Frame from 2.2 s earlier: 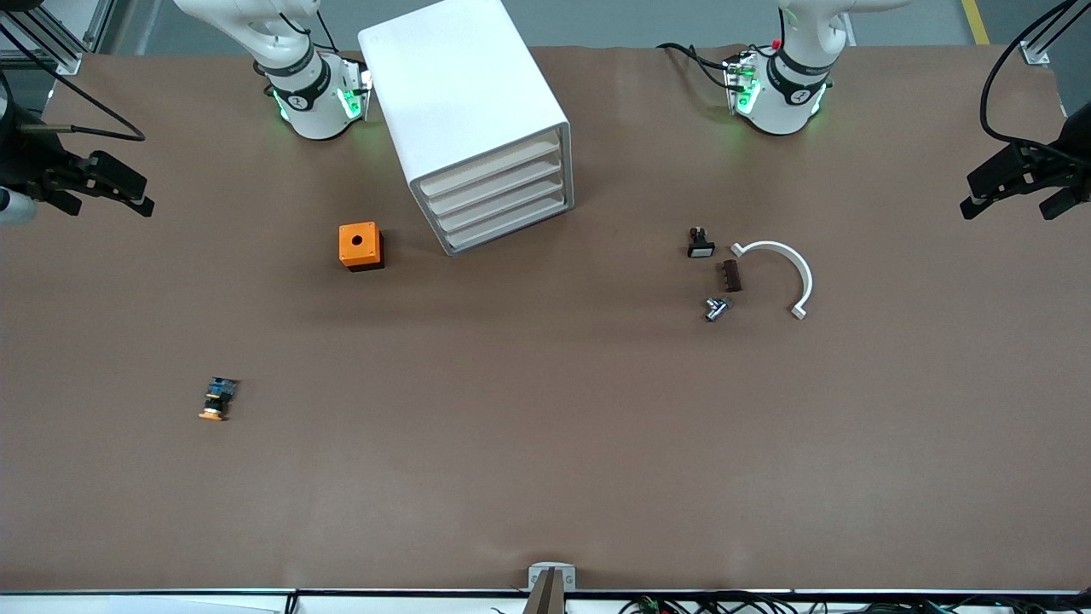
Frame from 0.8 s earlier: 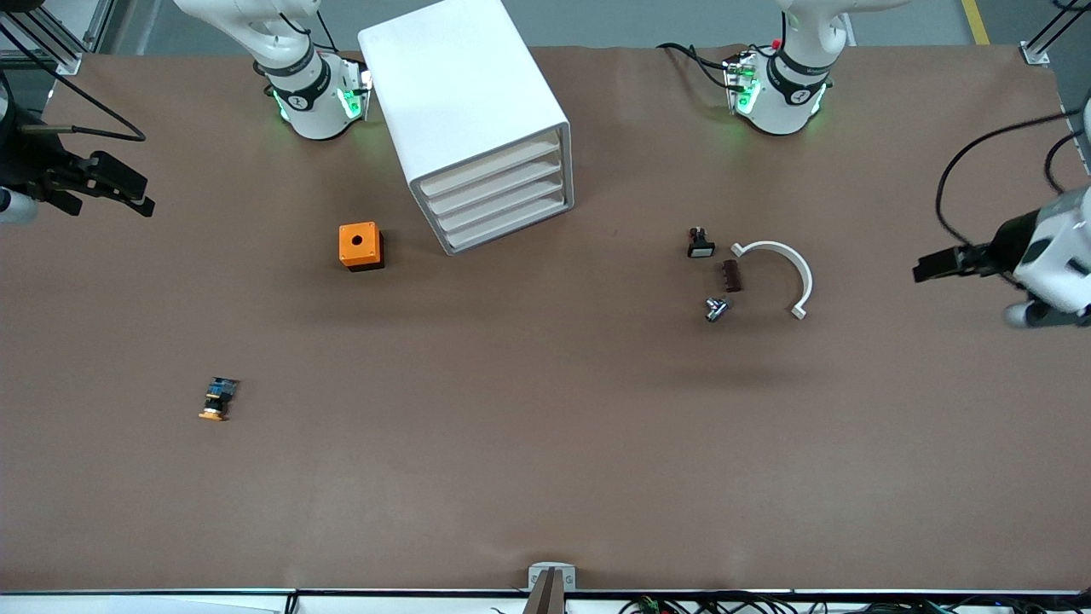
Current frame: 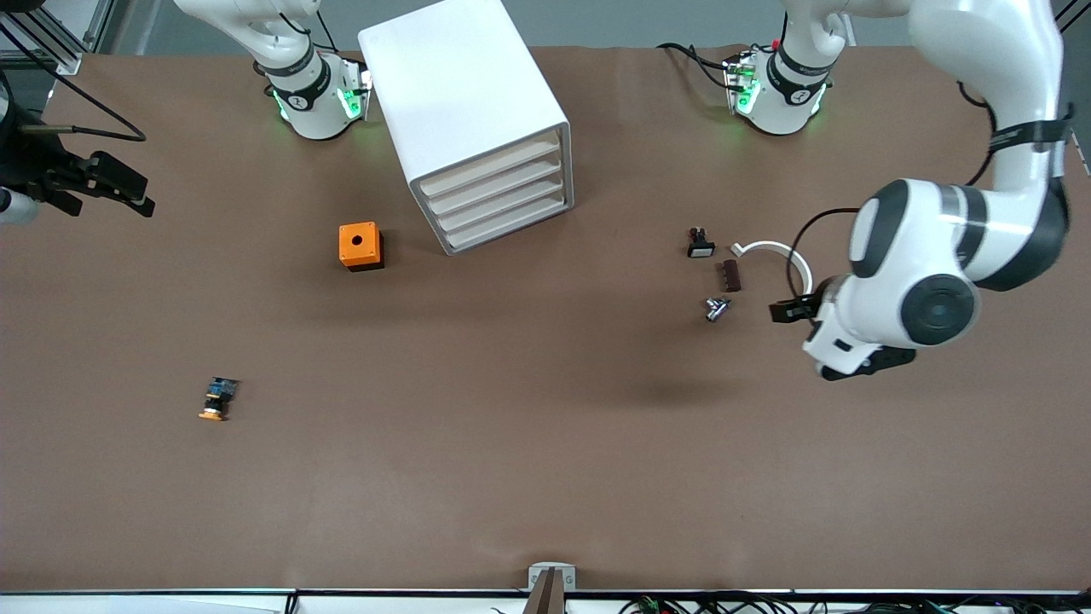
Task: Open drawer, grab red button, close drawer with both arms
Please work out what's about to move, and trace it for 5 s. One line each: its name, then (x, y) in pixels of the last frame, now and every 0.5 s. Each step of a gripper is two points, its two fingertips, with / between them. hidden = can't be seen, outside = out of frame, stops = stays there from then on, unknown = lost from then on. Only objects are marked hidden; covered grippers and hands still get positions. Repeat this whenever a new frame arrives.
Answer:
white drawer: (469, 126) (469, 126) (469, 126) (469, 126) (469, 126) (469, 126) (469, 126) (469, 126) (471, 131) (481, 152) (496, 182)
red push button: hidden hidden hidden hidden hidden hidden hidden hidden hidden (524, 176) (538, 201)
robot's left gripper: (781, 306)/(835, 292) (704, 289)/(752, 263) (625, 278)/(656, 236) (572, 254)/(582, 209) (541, 220)/(540, 192) (545, 193)/(544, 179) (543, 172)/(541, 158) (540, 156)/(538, 147) (540, 152)/(539, 149) (551, 173)/(550, 170) (572, 211)/(571, 207)
robot's right gripper: (82, 209)/(149, 211) (81, 211)/(148, 212) (80, 212)/(147, 213) (79, 213)/(147, 214) (79, 213)/(147, 214) (79, 213)/(147, 214) (80, 213)/(147, 214) (80, 212)/(147, 213) (77, 210)/(145, 211) (124, 254)/(186, 254) (117, 273)/(174, 276)

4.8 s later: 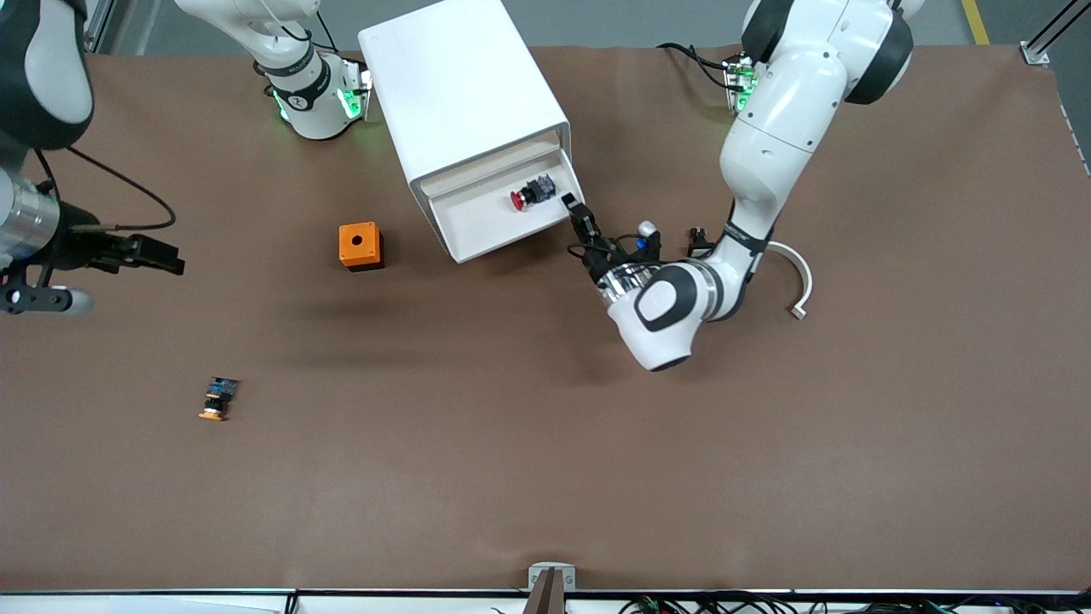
white drawer: (491, 172) (503, 196) (505, 203) stops
red push button: (534, 193) (544, 215) (547, 222) (547, 223) (547, 223) (547, 223) (547, 223) (548, 226) (533, 241) (443, 303) (341, 367)
robot's left gripper: (565, 197)/(564, 194) (576, 221)/(576, 217) (583, 229)/(582, 225) (580, 260)/(585, 235) (590, 306)/(613, 262) (616, 356)/(641, 313) (640, 374)/(675, 339) (653, 371)/(696, 340) (635, 374)/(677, 340) (621, 361)/(663, 330) (594, 342)/(635, 311)
robot's right gripper: (120, 266)/(180, 267) (173, 264)/(224, 283) (313, 233)/(357, 267) (462, 195)/(496, 234) (525, 201)/(553, 238) (532, 198)/(559, 235) (539, 205)/(564, 240) (547, 218)/(560, 235) (537, 228)/(550, 244) (435, 299)/(455, 310) (306, 370)/(328, 375)

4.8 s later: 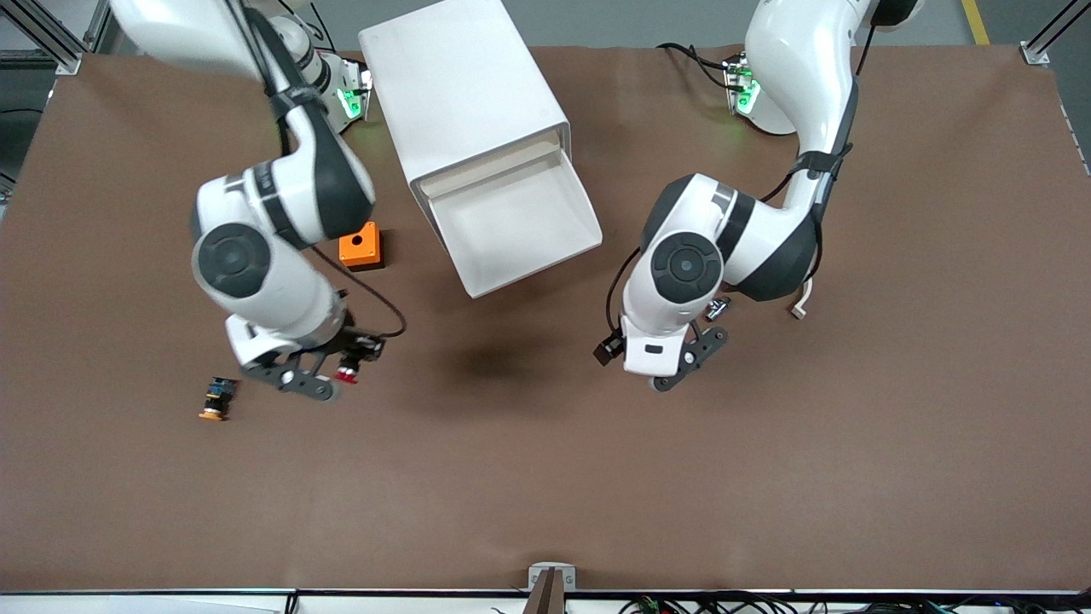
white drawer: (506, 205) (506, 205) (506, 205) (496, 184) (483, 156) (473, 135) (471, 130) stops
red push button: (355, 360) (319, 378) (284, 397) (271, 402) stops
robot's left gripper: (610, 351)/(649, 319) (572, 327)/(613, 299) (541, 300)/(583, 277) (511, 268)/(554, 249) (486, 235)/(529, 219) (474, 215)/(517, 200) (468, 210)/(510, 193) (468, 221)/(510, 203) (512, 283)/(554, 255) (573, 328)/(609, 291) (607, 344)/(641, 304)
robot's right gripper: (344, 349)/(366, 355) (269, 391)/(290, 392) (264, 400)/(284, 400) (260, 396)/(279, 396) (251, 396)/(285, 396) (221, 383)/(269, 383) (165, 337)/(219, 338) (106, 290)/(166, 292) (77, 273)/(141, 275) (48, 266)/(116, 269) (66, 245)/(132, 246)

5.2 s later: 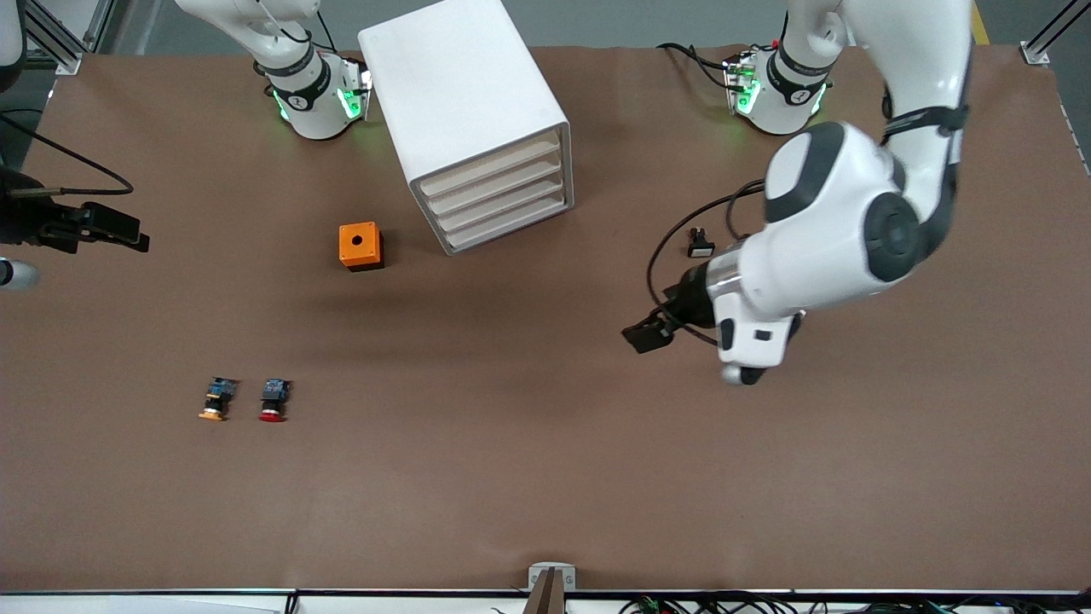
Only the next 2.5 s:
robot's left gripper: (627, 336)/(665, 298) (810, 249)/(867, 233) (888, 233)/(948, 225) (910, 236)/(967, 230) (943, 247)/(1006, 239) (985, 235)/(1053, 227)
robot's right gripper: (78, 246)/(144, 244) (94, 244)/(159, 243) (96, 243)/(162, 241) (86, 222)/(153, 221) (86, 207)/(153, 209) (86, 210)/(153, 212)

